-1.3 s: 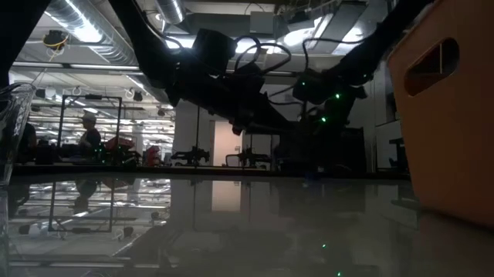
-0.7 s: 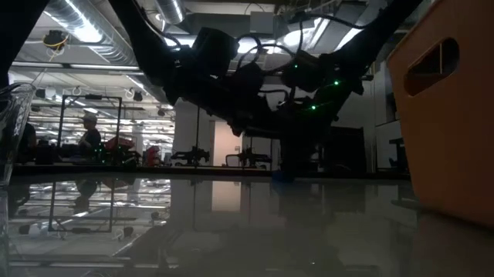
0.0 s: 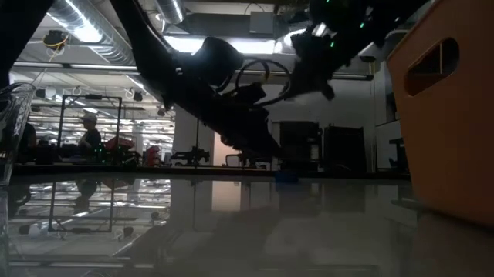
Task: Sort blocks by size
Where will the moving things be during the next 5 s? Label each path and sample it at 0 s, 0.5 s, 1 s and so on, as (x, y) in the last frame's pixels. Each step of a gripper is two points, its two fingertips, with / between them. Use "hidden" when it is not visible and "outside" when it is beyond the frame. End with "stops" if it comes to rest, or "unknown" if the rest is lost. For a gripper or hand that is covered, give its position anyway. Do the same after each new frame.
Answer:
small blue block: (286, 177) (294, 178) (302, 178) (306, 178) (306, 178) (306, 178) hidden hidden hidden hidden hidden
robot's left gripper: (274, 156)/(283, 157) (282, 167)/(292, 169) (290, 171)/(301, 173) (305, 157)/(315, 157) (307, 172)/(320, 172) (304, 181)/(312, 183) (315, 160)/(321, 161) (253, 63)/(253, 58) (3, 3)/outside outside outside
robot's right gripper: (282, 98)/(282, 98) (299, 35)/(299, 35) outside outside outside outside (400, 3)/(400, 3) (409, 61)/(409, 61) (406, 88)/(406, 88) (405, 88)/(405, 88) (400, 92)/(400, 92)

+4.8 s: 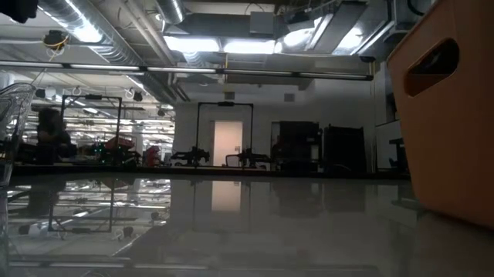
robot's left gripper: outside outside outside outside (95, 11)/outside (118, 52)/(104, 38) (119, 59)/(105, 46) (118, 67)/(103, 58) stops
robot's right gripper: (404, 89)/(404, 89) (400, 95)/(400, 95) (401, 96)/(401, 96) (401, 96)/(401, 96) (400, 101)/(400, 101) (399, 101)/(399, 101) (393, 104)/(393, 104) (383, 102)/(383, 102) (381, 106)/(381, 106) stops

